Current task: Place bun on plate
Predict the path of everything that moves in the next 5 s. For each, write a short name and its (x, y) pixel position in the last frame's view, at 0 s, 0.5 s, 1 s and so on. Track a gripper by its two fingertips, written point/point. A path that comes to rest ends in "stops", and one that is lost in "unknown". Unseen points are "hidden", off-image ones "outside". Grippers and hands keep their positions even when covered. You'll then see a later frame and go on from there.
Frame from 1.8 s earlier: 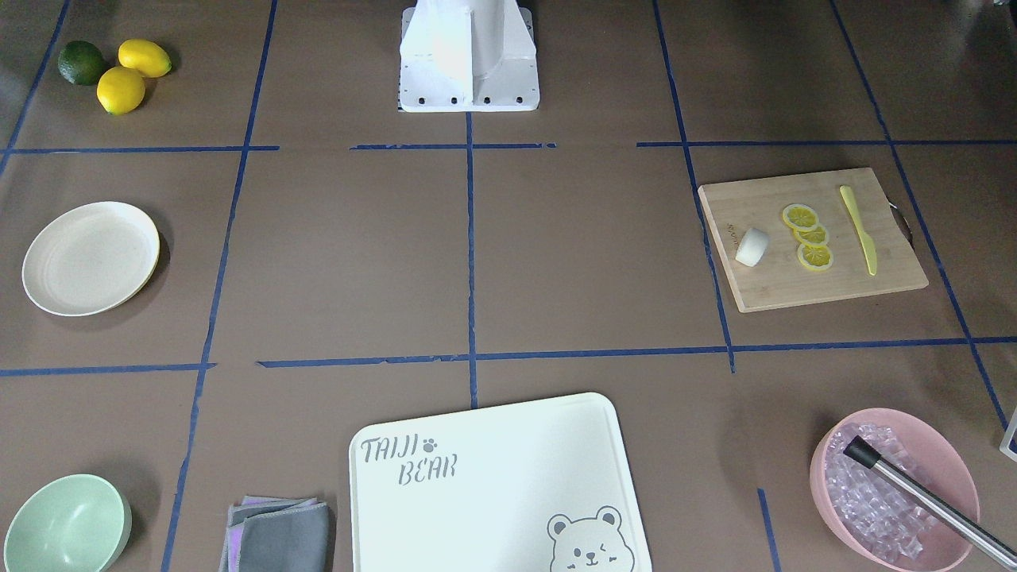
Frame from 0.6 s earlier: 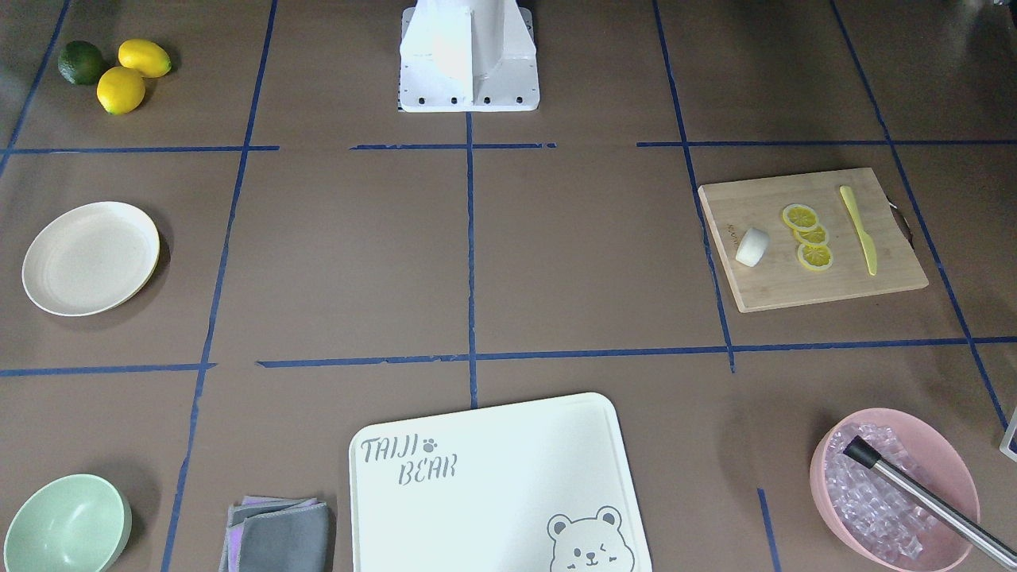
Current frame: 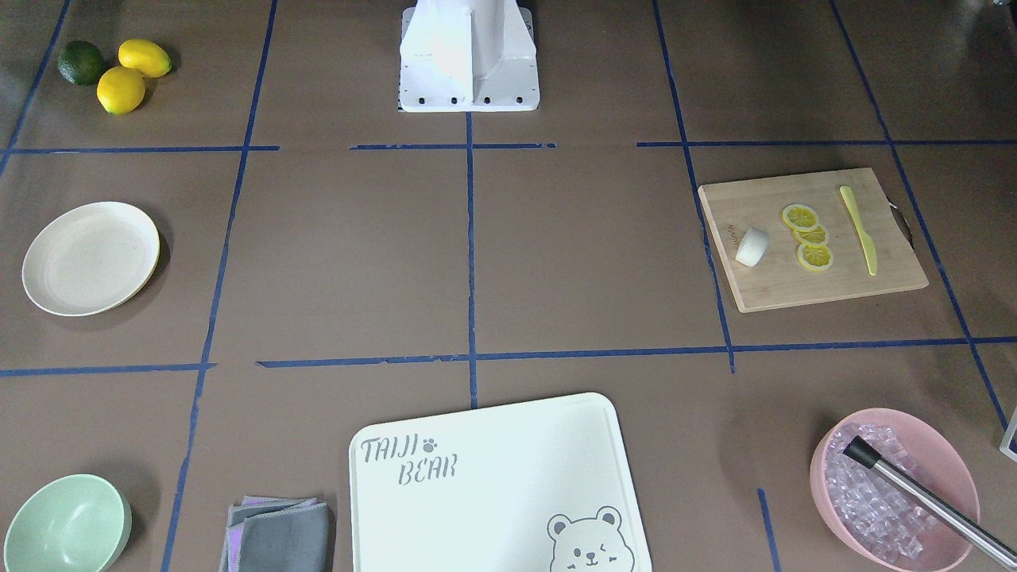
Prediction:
round white plate: (91, 257) (91, 257) (91, 257) (92, 258) (93, 258) (95, 259) (107, 256) (160, 259) (295, 272) (354, 272) (414, 272)
robot's right gripper: outside outside (40, 264)/outside (48, 255)/outside (56, 255)/(3, 255) (44, 258)/(32, 258) (41, 248)/(38, 248) (85, 252)/(83, 252) (262, 260)/(260, 260) (389, 243)/(387, 242) (409, 250)/(407, 249)

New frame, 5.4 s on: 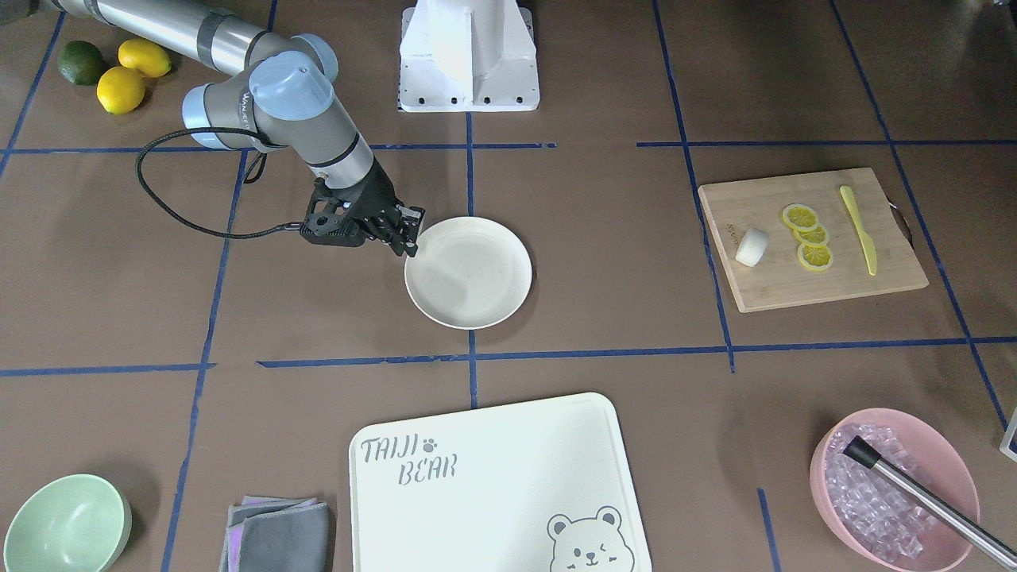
robot's left gripper: outside outside (978, 219)/(919, 211) (860, 218)/(806, 214) (782, 219)/(730, 217) (773, 227)/(722, 224) (771, 236)/(720, 233) (775, 241)/(724, 237) (777, 244)/(730, 241) (774, 249)/(741, 248) (768, 252)/(742, 251)
robot's right gripper: (411, 251)/(406, 251) (407, 248)/(363, 243) (330, 266)/(271, 259) (201, 275)/(131, 278) (79, 273)/(2, 283) (61, 268)/outside stops

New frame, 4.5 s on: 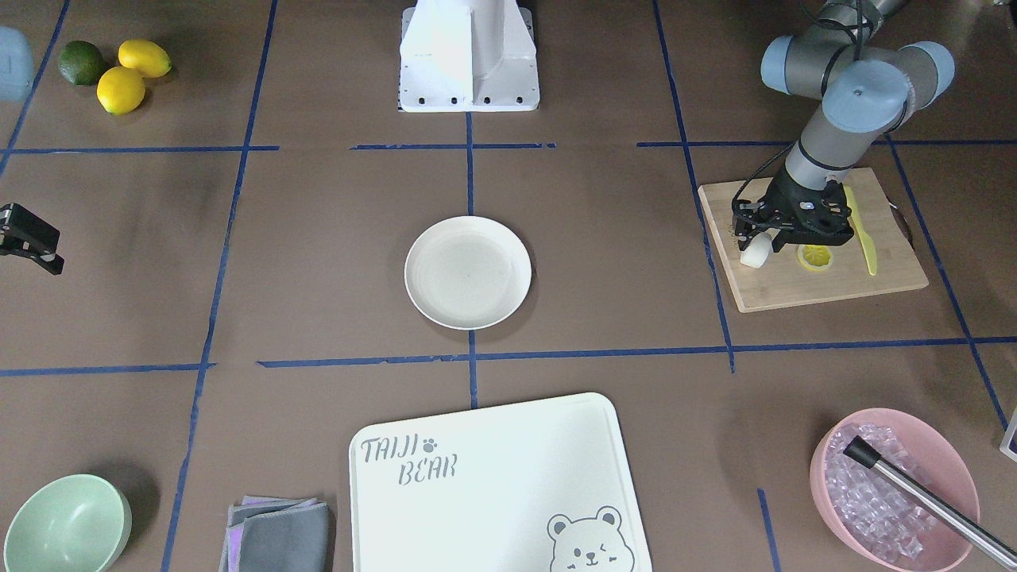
small white bun: (756, 249) (757, 251) (758, 252) (691, 249) (604, 245) (517, 240) (494, 254) (473, 268) stops
robot's left gripper: (775, 249)/(741, 248) (768, 252)/(742, 251) (763, 253)/(748, 252) (750, 252)/(736, 252) (653, 234)/(638, 236) (526, 235)/(512, 239) (480, 254)/(466, 259) (475, 267)/(458, 272) (489, 260)/(443, 274) (548, 258)/(490, 272) (718, 250)/(653, 253)
robot's right gripper: (58, 269)/outside (58, 269)/outside (57, 270)/outside (46, 270)/outside (15, 268)/outside outside outside outside outside outside outside

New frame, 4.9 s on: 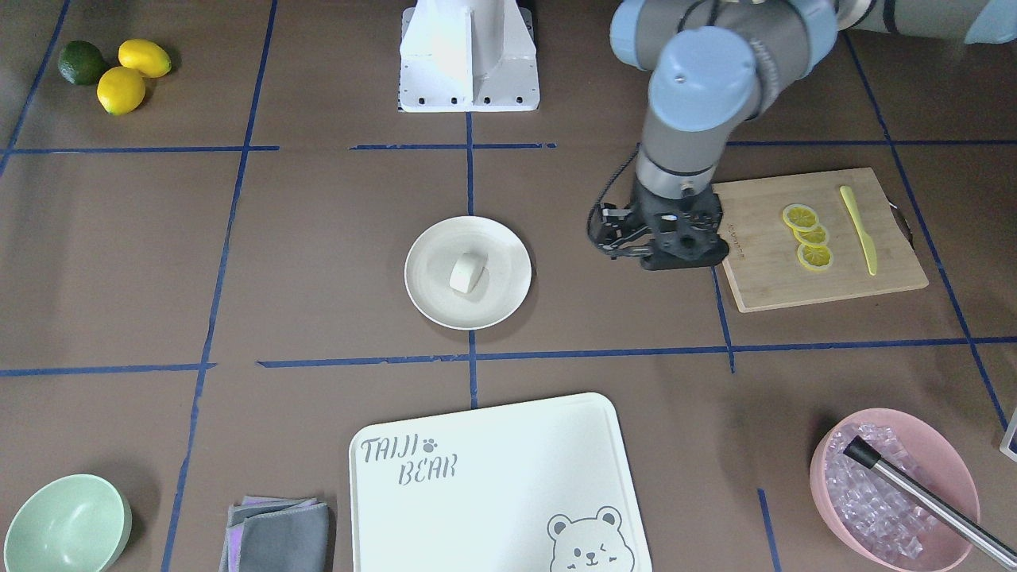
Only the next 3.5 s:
robot's left gripper: (679, 251)/(615, 255) (865, 257)/(795, 251) outside/(972, 241) outside stops

